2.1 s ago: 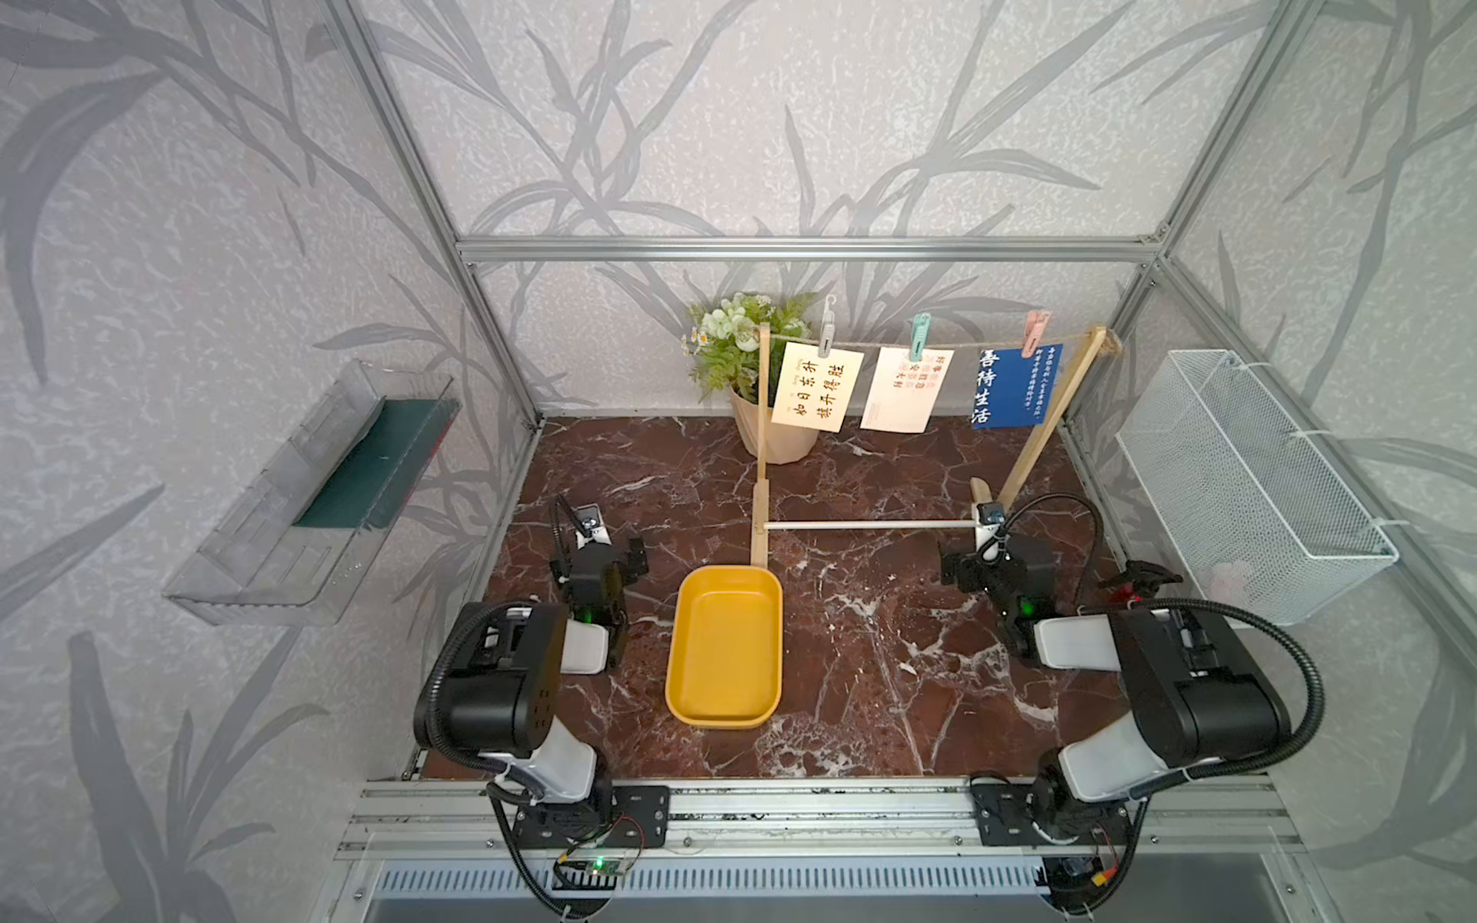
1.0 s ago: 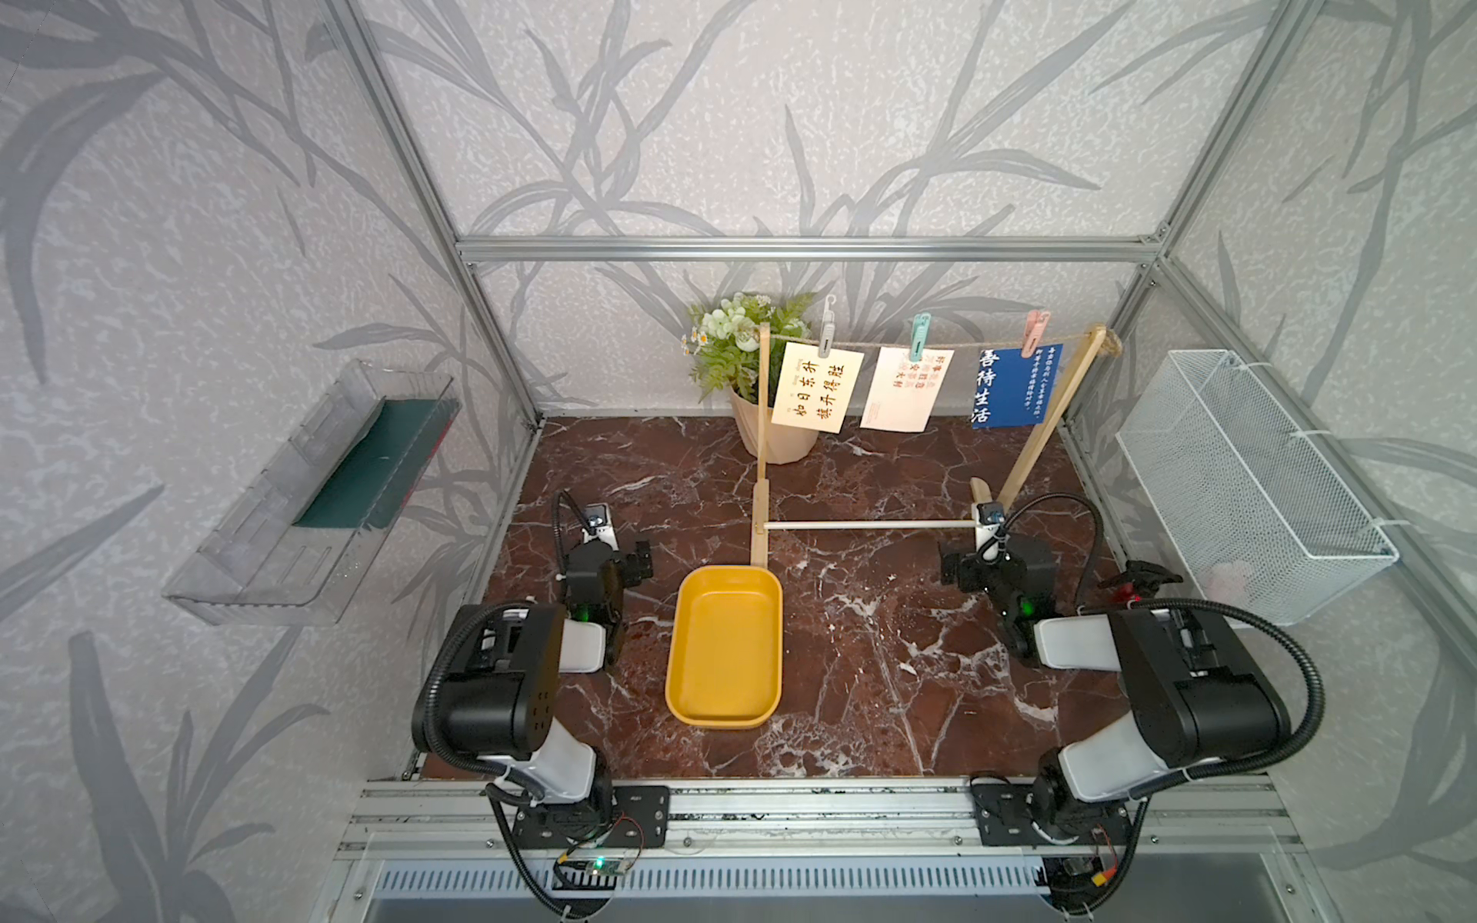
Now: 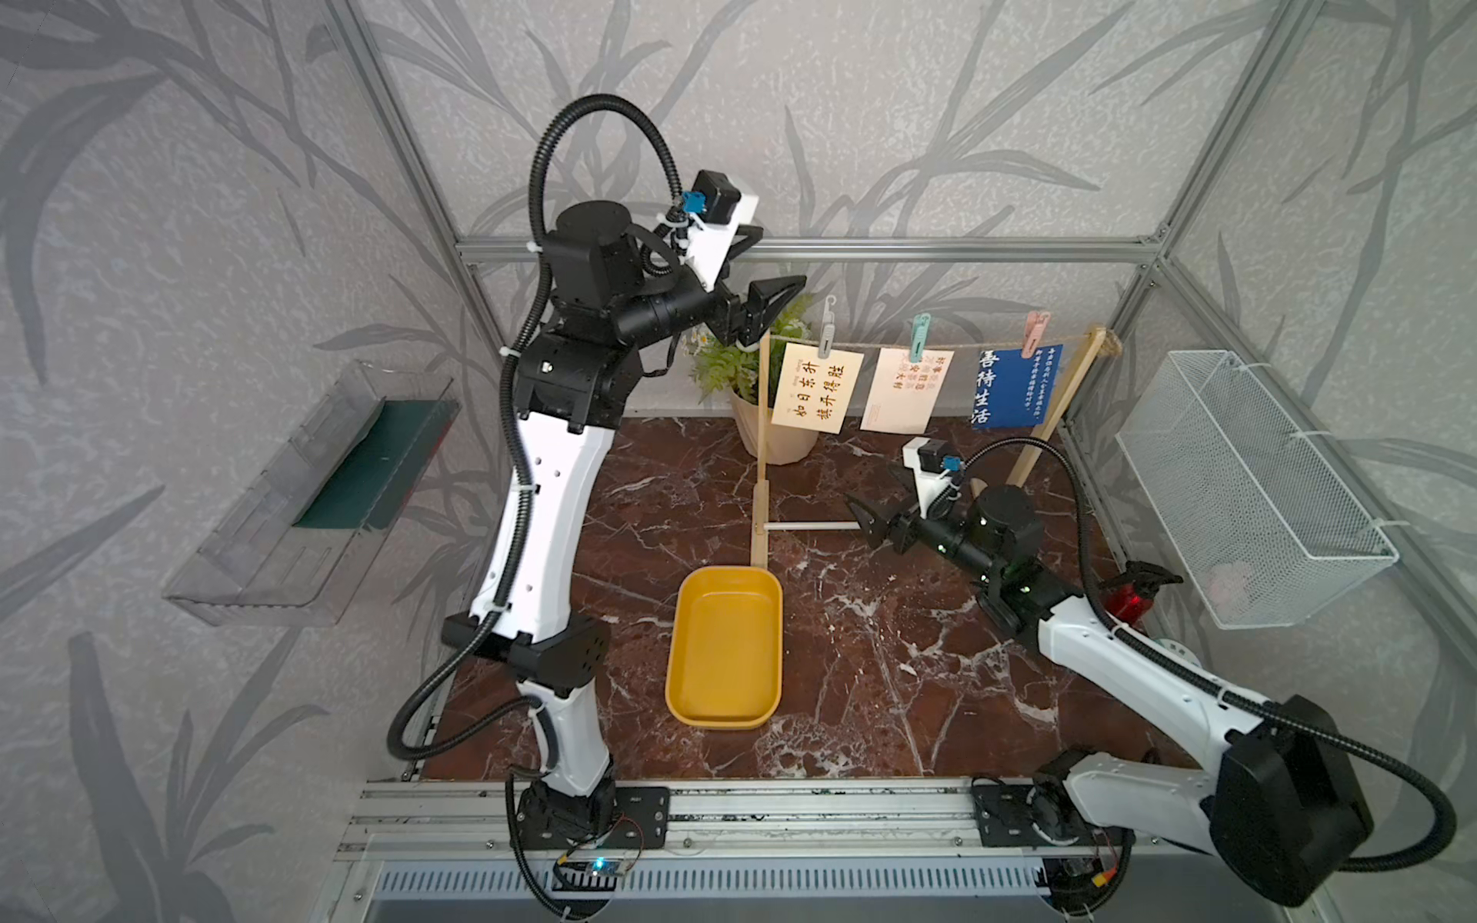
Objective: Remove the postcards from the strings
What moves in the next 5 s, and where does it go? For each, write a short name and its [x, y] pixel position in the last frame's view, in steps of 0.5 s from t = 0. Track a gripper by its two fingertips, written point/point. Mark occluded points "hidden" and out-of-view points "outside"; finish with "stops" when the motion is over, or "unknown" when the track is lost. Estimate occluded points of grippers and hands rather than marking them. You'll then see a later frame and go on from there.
cream postcard with brown characters: [815, 388] [815, 388] [815, 388] [815, 388] [815, 388] [811, 378] [806, 366] [804, 357] [809, 361] [824, 369] [835, 372]
robot's left gripper: [761, 233]/[801, 279] [803, 310]/[831, 348] [780, 389]/[809, 422] [794, 450]/[827, 463] [790, 444]/[822, 448] [794, 423]/[827, 426] [791, 411]/[824, 417] [786, 402]/[818, 407] [791, 385]/[818, 390] [791, 406]/[815, 411] [794, 412]/[818, 416]
robot's right gripper: [845, 496]/[884, 466] [838, 473]/[874, 440] [839, 357]/[879, 317] [798, 326]/[837, 296] [801, 315]/[839, 282] [796, 319]/[833, 283] [785, 329]/[822, 292] [773, 336]/[809, 295] [770, 338]/[806, 296] [785, 321]/[827, 279] [835, 277]/[879, 249]

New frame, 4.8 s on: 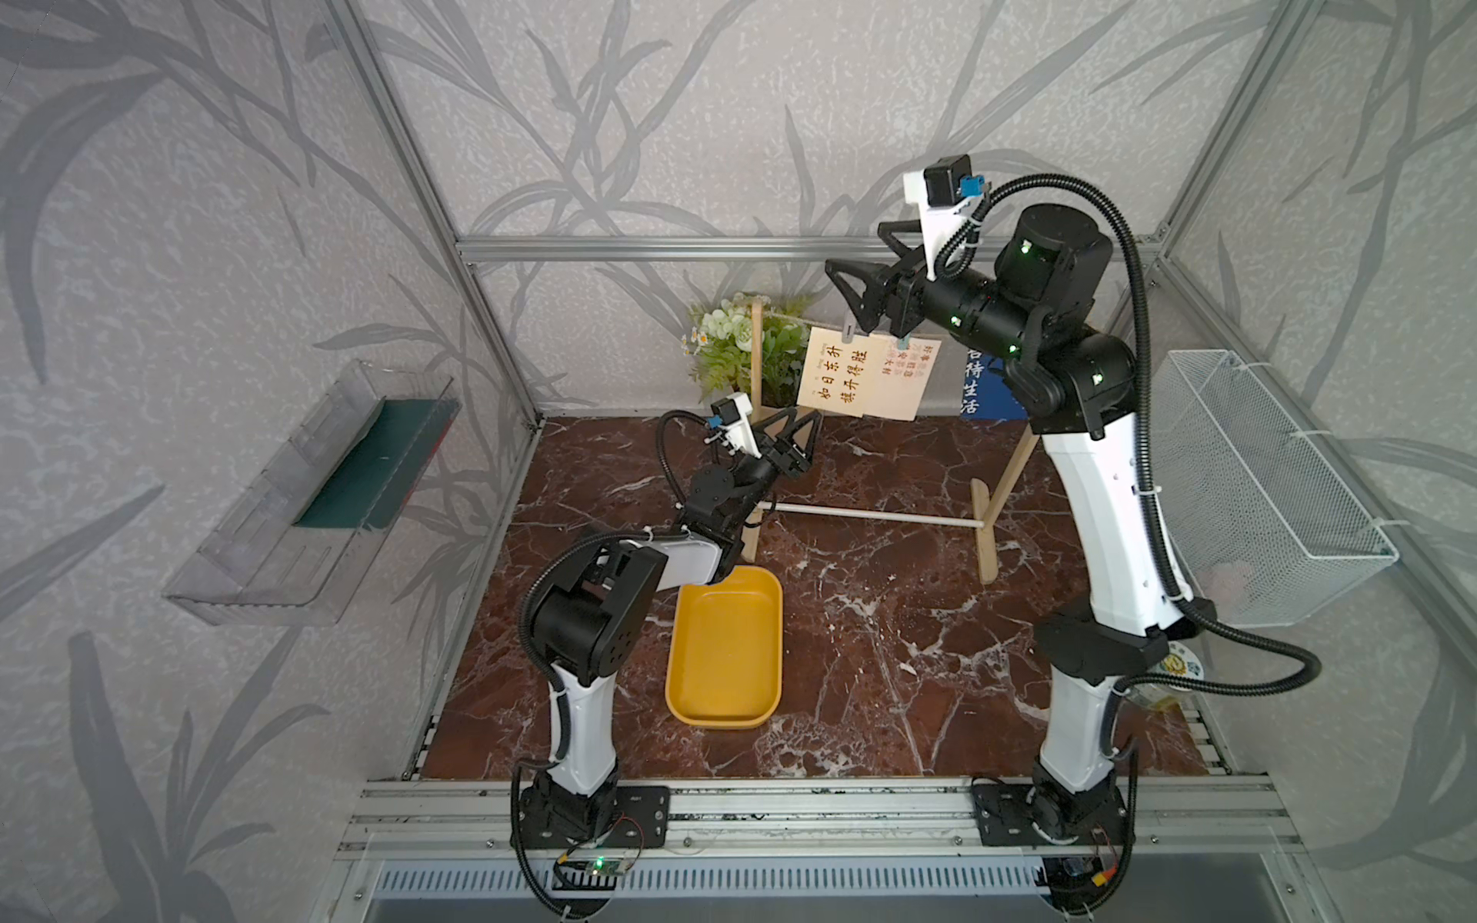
robot's left gripper: [794, 410]/[817, 414] [793, 411]/[817, 415] [794, 411]/[818, 416] [782, 408]/[808, 413] [765, 392]/[797, 408] [780, 372]/[814, 392] [791, 363]/[821, 383] [802, 380]/[821, 396] stops
robot's right gripper: [824, 268]/[873, 233] [836, 299]/[876, 275] [835, 297]/[873, 272] [846, 292]/[885, 267] [847, 297]/[885, 272] [840, 310]/[876, 286] [838, 309]/[874, 283] [831, 316]/[866, 289] [834, 307]/[871, 280] [835, 288]/[878, 261] [833, 291]/[874, 263]

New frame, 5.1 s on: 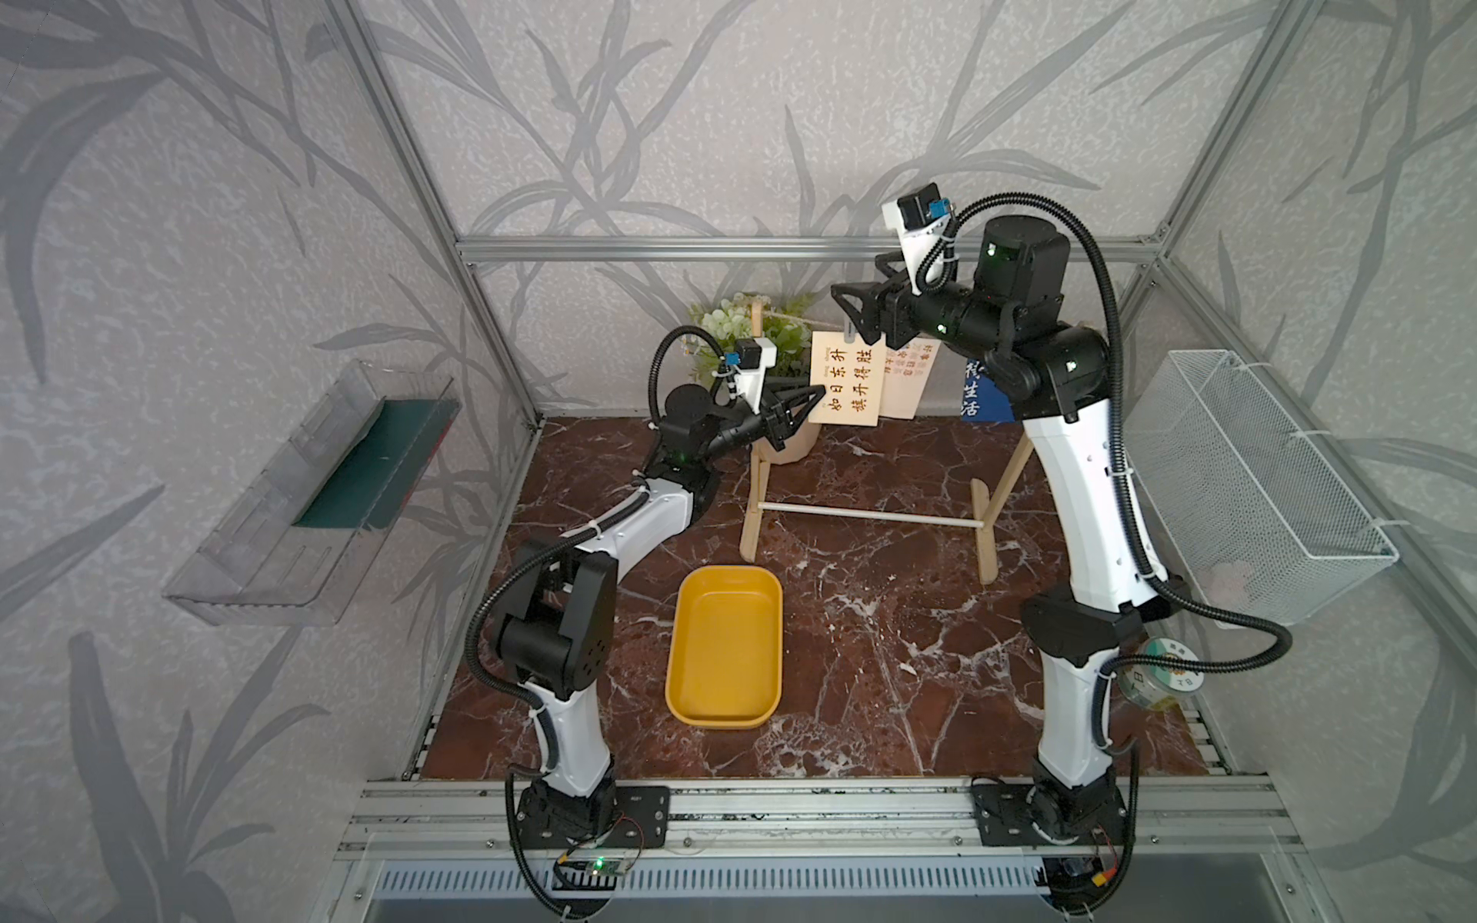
pale pink postcard with red characters: [902, 378] [907, 351] [910, 332] [911, 328] [912, 331] [912, 351] [915, 348] [921, 345] [921, 358] stops
robot's right gripper: [832, 291]/[873, 264] [825, 297]/[865, 270] [833, 302]/[873, 269] [843, 309]/[874, 270] [836, 315]/[863, 275] [832, 310]/[854, 275] [829, 315]/[848, 280] [823, 315]/[840, 286] [820, 313]/[835, 288] [822, 306]/[831, 291] [825, 302]/[827, 297]

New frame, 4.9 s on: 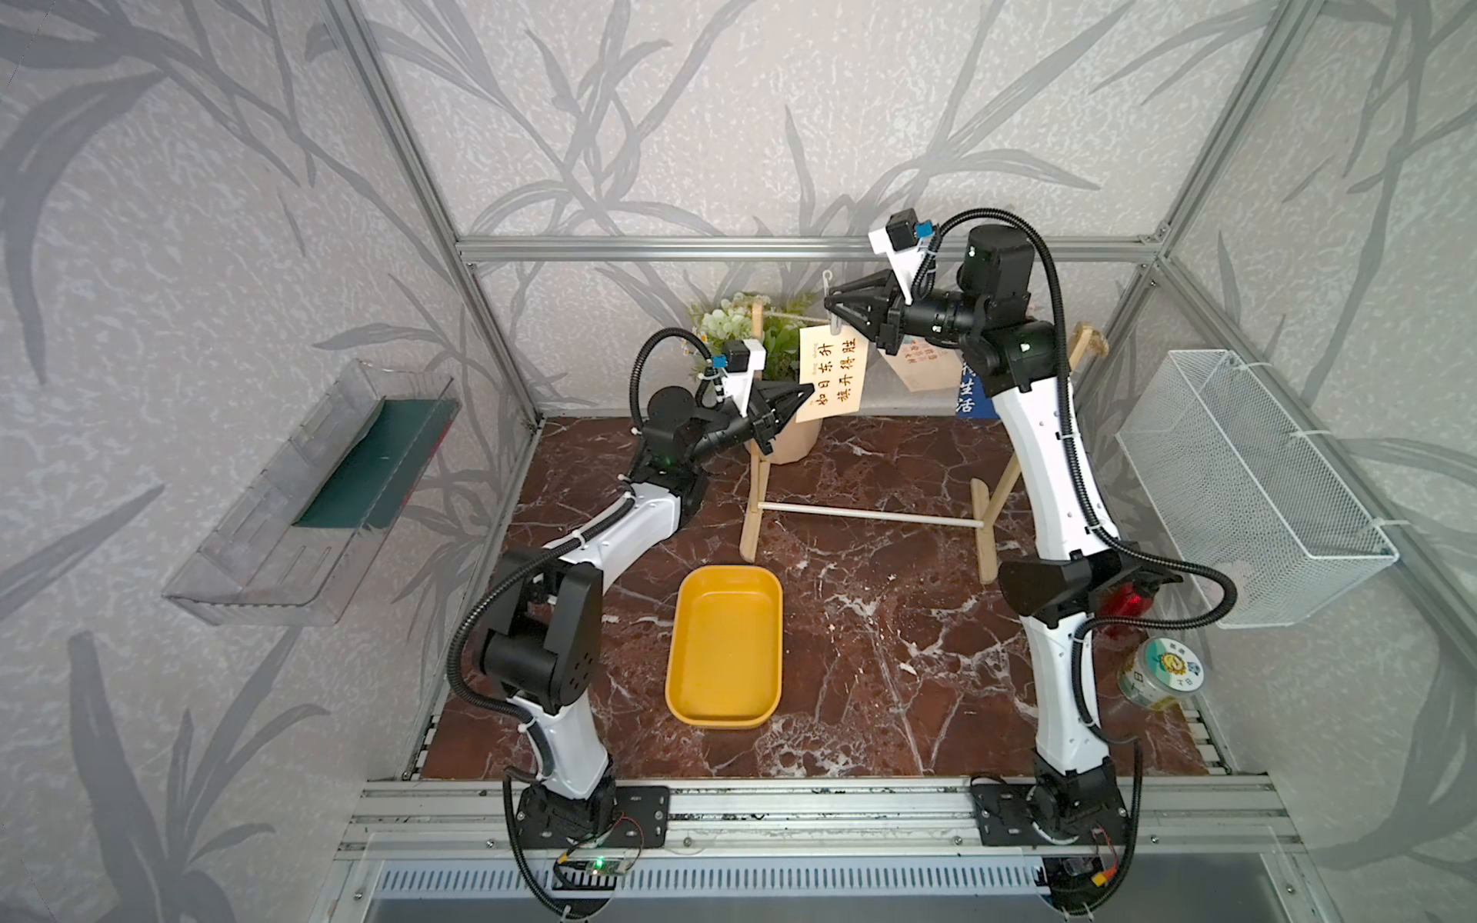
pale pink postcard with red characters: [923, 360] [914, 370] [907, 374] stops
robot's left gripper: [809, 385]/[809, 386] [806, 385]/[807, 386] [806, 385]/[806, 385] [800, 383]/[809, 393] [763, 384]/[795, 411] [820, 418]/[847, 449] [841, 402]/[865, 430] [856, 401]/[875, 425] [830, 389]/[855, 415] [857, 386]/[876, 411] [870, 399]/[874, 404]
robot's right gripper: [824, 303]/[828, 295] [822, 306]/[830, 291] [824, 299]/[839, 274] [838, 277]/[857, 247] [868, 264]/[895, 223] [907, 282]/[941, 253] [902, 297]/[934, 269] [911, 282]/[945, 254] [900, 297]/[932, 272] [899, 296]/[931, 269] [892, 293]/[928, 259]

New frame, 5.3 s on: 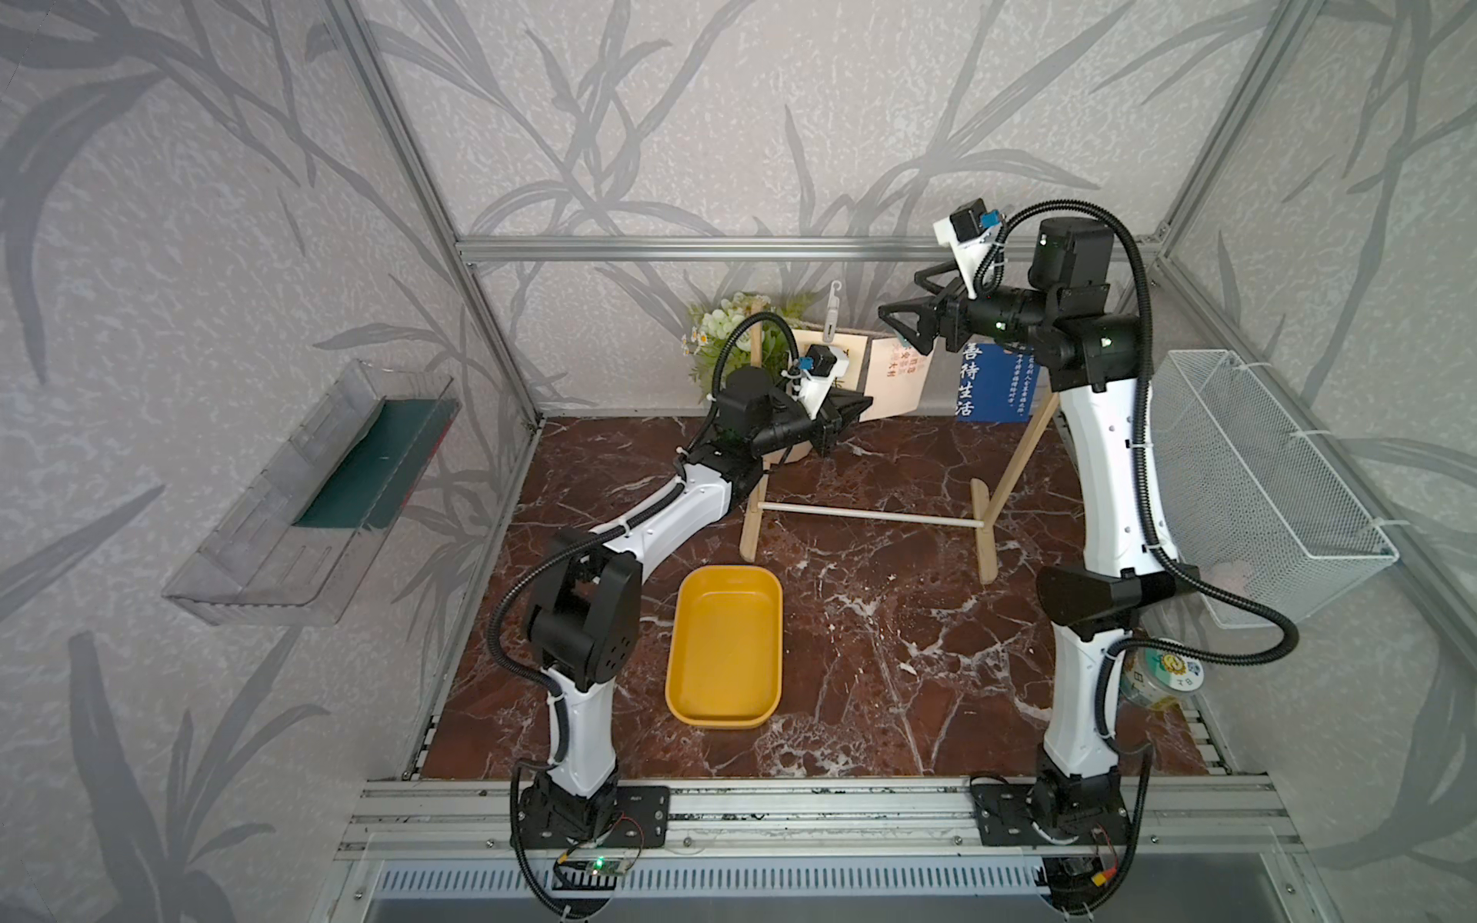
robot's right gripper: [881, 311]/[915, 280] [878, 319]/[907, 290] [875, 323]/[897, 299] [874, 322]/[888, 306] stops

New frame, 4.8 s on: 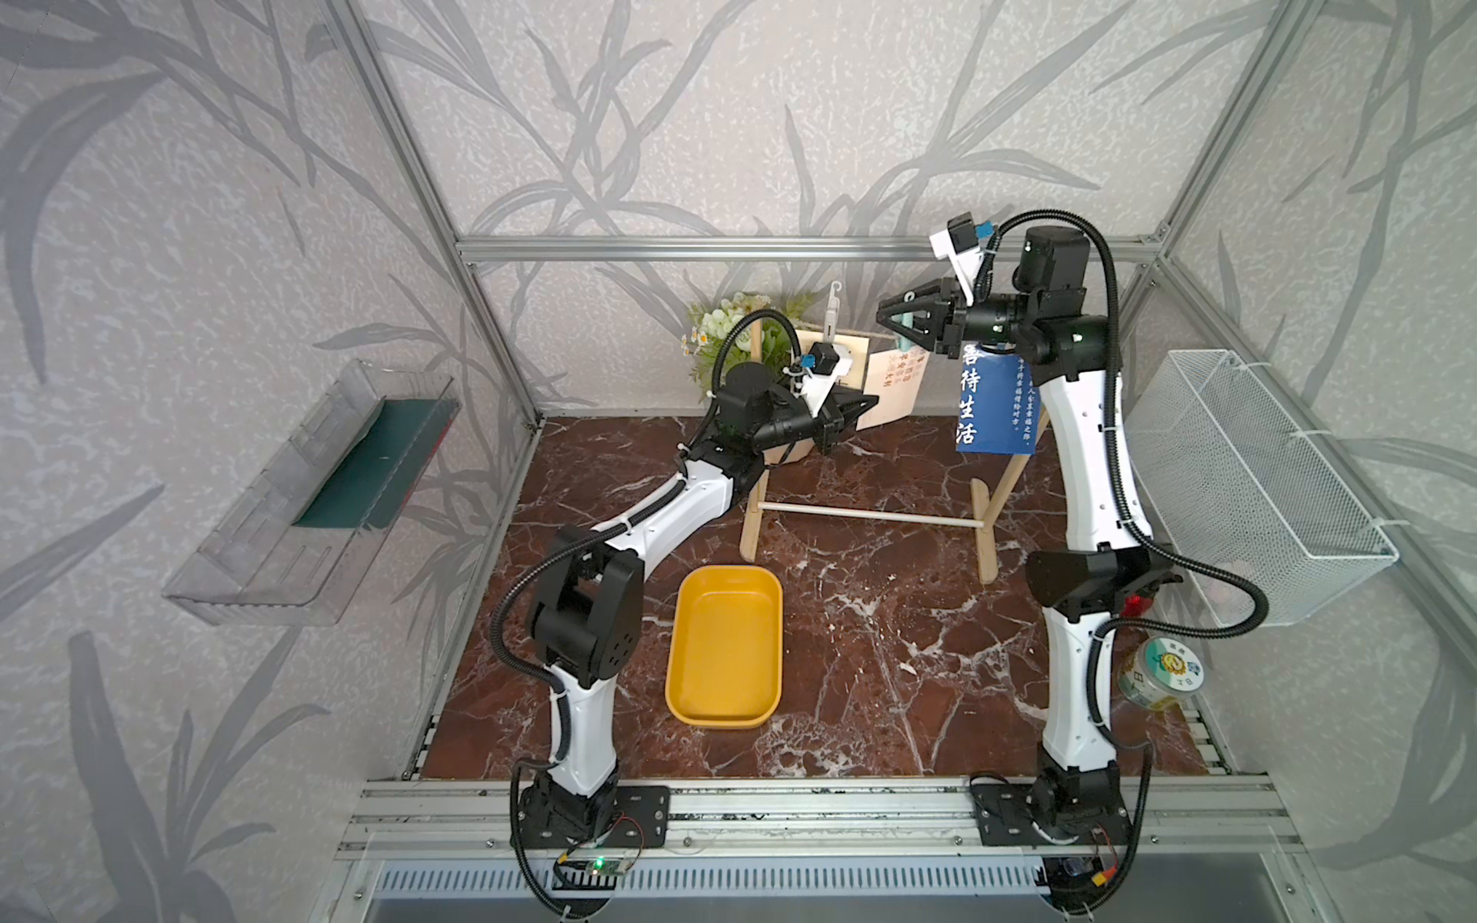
pale pink postcard with red characters: [893, 385] [891, 390] [889, 390] [882, 420] [864, 497] [870, 617] [875, 653] stops
teal clothespin: [907, 328] [909, 312] [919, 300] [911, 315] [910, 318] [909, 318] [906, 349] [900, 358] [902, 345] stops
robot's left gripper: [877, 398]/[877, 399] [875, 405]/[876, 405] [875, 406]/[875, 407] [866, 419]/[867, 419] [838, 498]/[839, 498] [859, 623]/[869, 631] [846, 620]/[870, 639] [820, 574]/[847, 597] [792, 551]/[821, 571] stops
robot's right gripper: [876, 317]/[878, 309] [881, 294]/[882, 291] [889, 281]/[892, 276] [876, 303]/[880, 297] [878, 303]/[882, 298] [878, 302]/[883, 297] [871, 311]/[888, 290] [899, 319]/[926, 289] [898, 450]/[934, 443] [914, 387]/[932, 383] [910, 366]/[920, 358]

